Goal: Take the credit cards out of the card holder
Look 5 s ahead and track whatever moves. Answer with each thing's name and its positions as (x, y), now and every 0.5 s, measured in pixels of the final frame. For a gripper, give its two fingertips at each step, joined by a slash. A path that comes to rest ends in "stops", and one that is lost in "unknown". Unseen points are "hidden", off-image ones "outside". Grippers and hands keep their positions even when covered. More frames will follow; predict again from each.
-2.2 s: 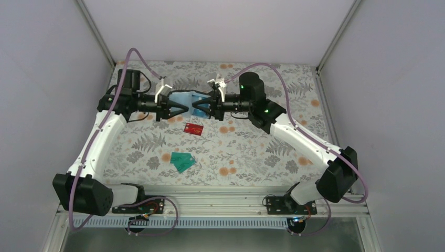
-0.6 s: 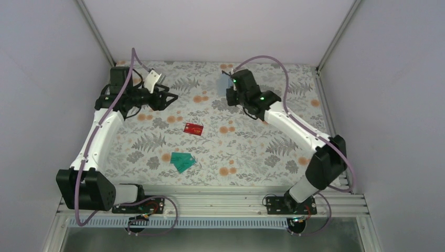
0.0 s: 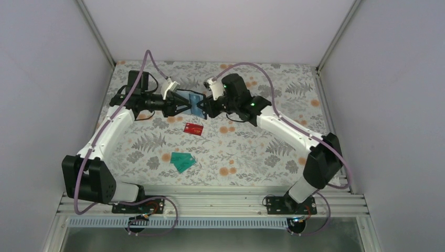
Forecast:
robot's right gripper: (198, 104)/(200, 103) (197, 109)/(198, 108) (197, 106)/(198, 104) (195, 106)/(196, 105) (194, 107)/(195, 103) (199, 107)/(200, 104) (205, 107)/(205, 105) (213, 101)/(213, 99) (207, 106)/(207, 104) (205, 107)/(205, 105) (204, 109)/(203, 104)

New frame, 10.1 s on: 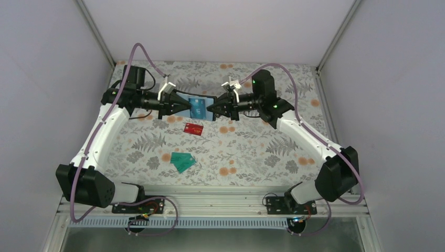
light blue card holder: (195, 106) (198, 106) (200, 106) (200, 106) (198, 105) (197, 108) (196, 110) (194, 110) (197, 100) (202, 90) (195, 98)
blue credit card: (197, 109) (198, 109) (198, 109) (197, 109) (197, 109) (197, 112) (197, 114) (197, 113) (199, 103) (202, 93) (196, 101)
robot's left gripper: (190, 105)/(190, 106) (189, 101)/(189, 106) (191, 100)/(191, 109) (189, 100)/(189, 110) (187, 97)/(186, 111) (176, 92)/(181, 109) (185, 107)/(184, 109) (184, 108)/(184, 109) (177, 95)/(179, 104) (174, 88)/(179, 96) (186, 97)/(187, 104)
robot's right gripper: (208, 109)/(208, 107) (208, 110)/(208, 108) (208, 112)/(208, 110) (208, 112)/(208, 110) (208, 110)/(208, 108) (210, 112)/(209, 110) (210, 114)/(209, 112) (206, 118)/(204, 109) (203, 109)/(203, 107) (205, 95)/(206, 94) (197, 106)/(197, 104)

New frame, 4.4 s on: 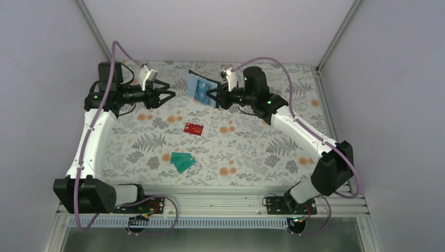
light blue card holder: (203, 89) (196, 97) (191, 104) (191, 103) (194, 103) (196, 103) (193, 102) stops
blue credit card: (202, 92) (197, 100) (193, 107) stops
robot's left gripper: (170, 86)/(175, 94) (186, 97)/(187, 103) (185, 99)/(186, 106) (185, 100)/(186, 106) (183, 100)/(184, 105) (185, 103)/(185, 109) (183, 100)/(183, 106) (189, 103)/(189, 107) (187, 107)/(187, 108) (187, 106)/(187, 107) (185, 104)/(185, 105)
robot's right gripper: (207, 93)/(208, 92) (197, 105)/(197, 104) (197, 108)/(198, 106) (198, 106)/(198, 105) (199, 108)/(199, 106) (199, 108)/(199, 107) (201, 106)/(201, 104) (200, 106)/(201, 104) (202, 109)/(202, 103) (202, 106)/(202, 105) (203, 108)/(203, 106)

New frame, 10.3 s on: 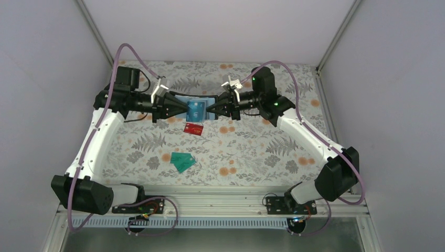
light blue card holder: (195, 107) (195, 107) (196, 105) (205, 99) (218, 90) (222, 88) (223, 87) (225, 87) (219, 90) (208, 106) (204, 111)
blue credit card: (196, 111) (197, 111) (195, 109) (184, 102) (171, 107) (160, 130) stops
robot's left gripper: (187, 107)/(187, 109) (189, 107)/(189, 110) (188, 110)/(188, 110) (178, 103)/(178, 103) (160, 100)/(160, 101) (158, 129)/(158, 129) (157, 127)/(157, 128) (165, 99)/(165, 114) (175, 74)/(181, 94) (193, 93)/(193, 112) (197, 110)/(196, 111)
robot's right gripper: (207, 109)/(207, 107) (207, 109)/(207, 107) (208, 109)/(207, 107) (215, 104)/(215, 102) (229, 94)/(229, 92) (231, 92)/(232, 91) (233, 91)/(234, 90) (234, 90)/(234, 89) (230, 93)/(231, 91) (219, 111)/(219, 109) (211, 113)/(211, 110)

